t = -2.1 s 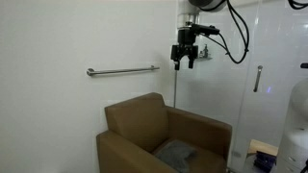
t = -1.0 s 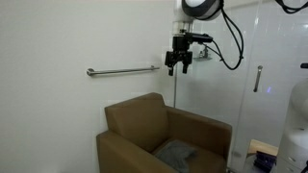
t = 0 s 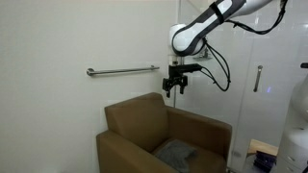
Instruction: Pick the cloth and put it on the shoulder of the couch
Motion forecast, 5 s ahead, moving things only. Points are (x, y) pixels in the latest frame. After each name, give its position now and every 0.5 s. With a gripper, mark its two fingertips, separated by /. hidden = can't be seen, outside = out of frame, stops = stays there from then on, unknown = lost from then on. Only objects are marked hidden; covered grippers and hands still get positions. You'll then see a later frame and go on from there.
gripper: (181, 94)/(169, 97) (187, 98)/(175, 102) (190, 104)/(178, 108) (190, 105)/(178, 109) (189, 116)/(178, 120) (189, 125)/(178, 129) (198, 134)/(187, 139) (198, 134)/(186, 140) (191, 131)/(180, 134) (186, 128)/(176, 131) (190, 124)/(181, 128)

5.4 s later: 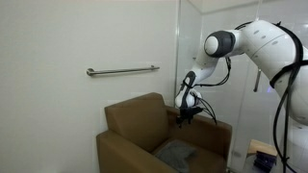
gripper: (189, 124)/(181, 128) (184, 133)/(175, 137) (182, 143)/(173, 148) (181, 149)/(173, 154) (180, 150)/(172, 155) (178, 151)/(173, 155) (177, 152)/(175, 154) (177, 153)/(175, 154) (176, 152)/(174, 153) (173, 150)/(172, 151) (172, 148)/(171, 149)

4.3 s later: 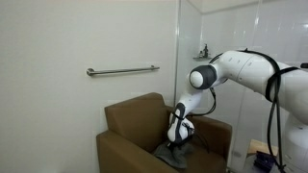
grey cloth: (173, 154) (172, 153) (171, 153) (171, 153) (170, 151) (168, 149) (167, 147) (165, 143) (164, 140) (162, 136) (162, 131)
gripper: (174, 151)/(173, 152) (173, 149)/(171, 150) (172, 148)/(171, 149) (172, 148)/(171, 149) (171, 146)/(169, 147) (169, 143)/(167, 144) (166, 140)/(165, 141) (162, 135)/(161, 136) (161, 132)/(159, 133) (160, 129)/(158, 130) (159, 125)/(158, 126)

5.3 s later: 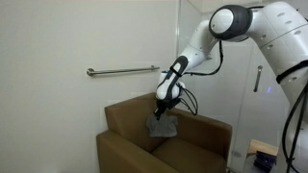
grey cloth: (162, 126) (163, 118) (157, 118) (152, 119) (146, 119) (135, 124) (131, 135) (129, 147) (131, 151) stops
gripper: (160, 119)/(158, 120) (160, 111)/(159, 112) (156, 106)/(155, 108) (150, 107)/(149, 109) (144, 110)/(142, 112) (134, 114)/(132, 115) (129, 124)/(127, 126) (128, 135)/(126, 137) (130, 140)/(128, 141) (132, 142)/(130, 144) (133, 145)/(131, 147)

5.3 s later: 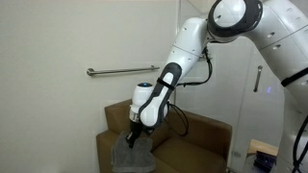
gripper: (134, 144)/(131, 147) (137, 141)/(131, 148) (139, 138)/(130, 148) (139, 138)/(130, 148) (140, 139)/(132, 149) (142, 134)/(133, 144) (141, 128)/(132, 137) (146, 120)/(137, 128) (157, 114)/(148, 121) (168, 115)/(159, 122) (172, 116)/(164, 122)

